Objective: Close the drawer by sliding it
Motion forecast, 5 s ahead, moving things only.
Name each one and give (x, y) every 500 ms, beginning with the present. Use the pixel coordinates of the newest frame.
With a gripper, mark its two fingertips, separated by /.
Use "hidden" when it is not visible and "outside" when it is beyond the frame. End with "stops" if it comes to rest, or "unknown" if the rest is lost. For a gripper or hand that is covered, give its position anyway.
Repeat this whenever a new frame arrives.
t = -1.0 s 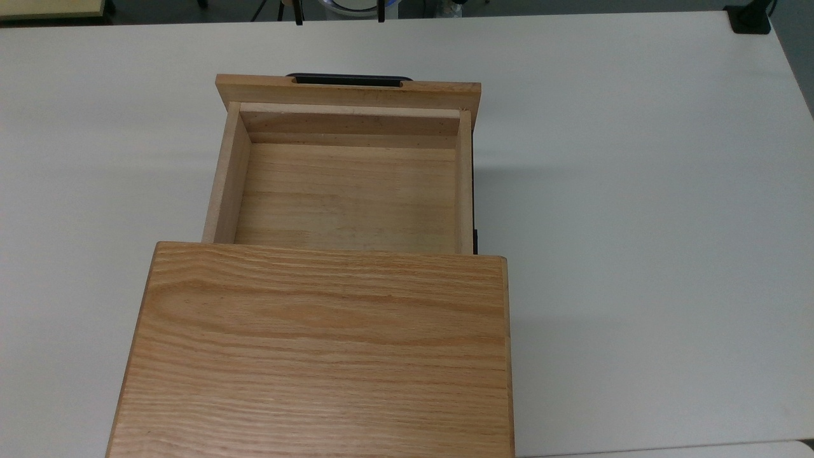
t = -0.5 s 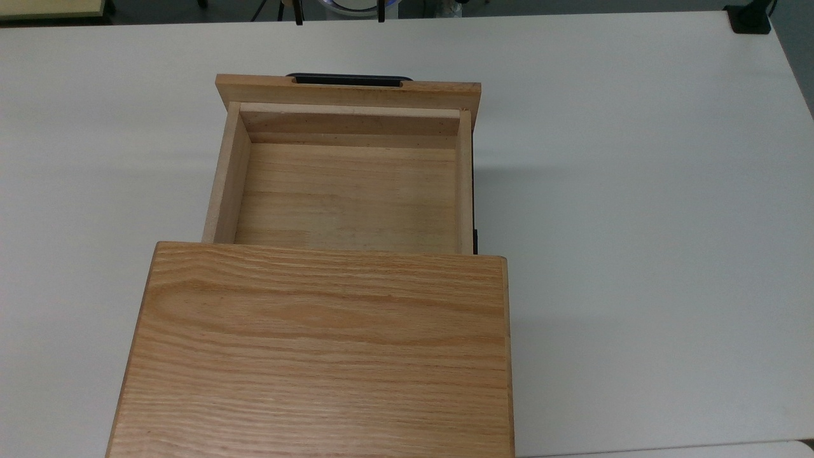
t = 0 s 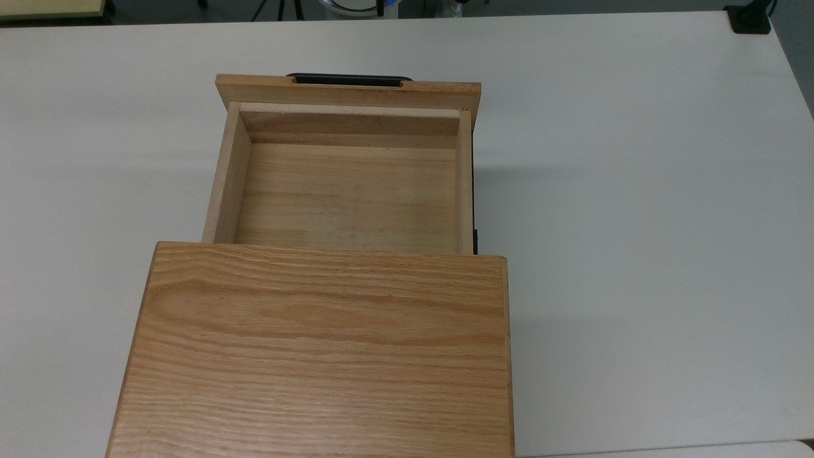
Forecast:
wooden drawer with black handle: (346, 181) (346, 181) (346, 183) (342, 215) (337, 272) (330, 337) (328, 356) stops
black robot gripper: (299, 15)/(380, 14) (315, 9)/(363, 13) (326, 63)/(333, 63) (328, 118)/(336, 118) (310, 175)/(318, 176) (300, 233)/(308, 236) (291, 252)/(300, 254) (295, 165)/(307, 174) (313, 44)/(373, 79) outside outside

